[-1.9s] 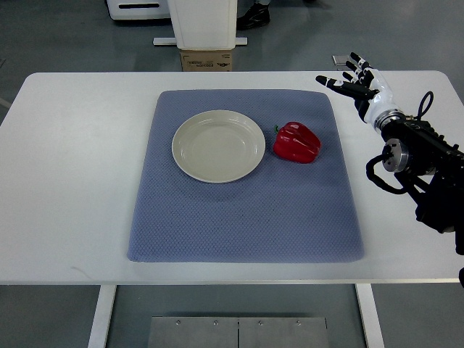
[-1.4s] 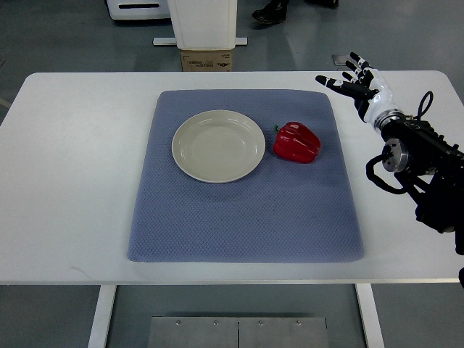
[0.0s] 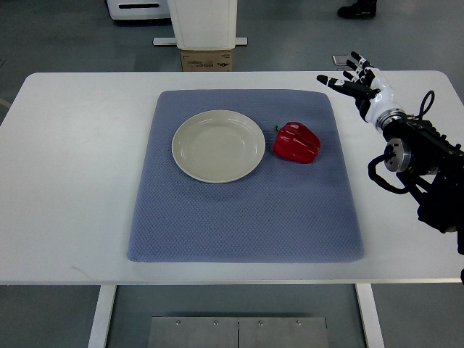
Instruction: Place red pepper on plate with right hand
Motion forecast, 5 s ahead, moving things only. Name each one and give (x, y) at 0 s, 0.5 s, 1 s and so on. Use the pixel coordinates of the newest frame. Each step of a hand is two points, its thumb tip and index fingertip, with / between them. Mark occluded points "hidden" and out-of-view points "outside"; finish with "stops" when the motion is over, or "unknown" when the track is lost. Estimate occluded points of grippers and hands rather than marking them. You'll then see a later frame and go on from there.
five-fingered robot hand: (318, 77)/(352, 52) (318, 78)/(353, 53) (320, 77)/(355, 52) (321, 73)/(356, 48) (309, 75)/(339, 39) (304, 101)/(316, 55) (299, 128)/(294, 72) (296, 143)/(283, 83) (298, 156)/(283, 99) (296, 164)/(280, 114) (294, 163)/(280, 123)

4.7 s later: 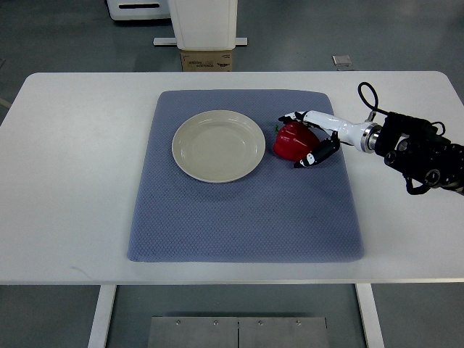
red bell pepper: (297, 142) (297, 141) (287, 126) (264, 116) (239, 117) (225, 120) (227, 129) (230, 136) (232, 141) (233, 146) (233, 146)
five-fingered robot hand: (294, 166)/(279, 119) (294, 160)/(281, 122) (283, 143)/(271, 107) (261, 134)/(248, 97) (237, 134)/(223, 98) (223, 138)/(208, 101) (224, 146)/(210, 111) (227, 154)/(214, 118) (230, 159)/(215, 116) (229, 157)/(213, 97) (225, 124)/(220, 63)

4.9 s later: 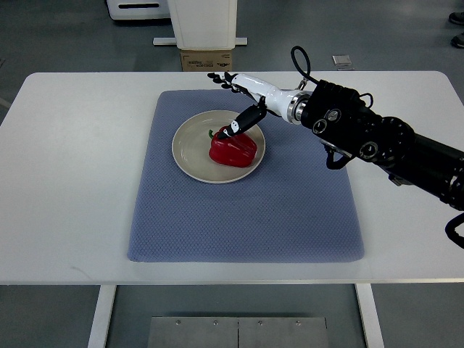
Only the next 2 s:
five-fingered robot hand: (218, 137)/(208, 75) (245, 87)/(257, 29) (272, 76)/(292, 30) (298, 65)/(327, 31) (313, 59)/(348, 32)

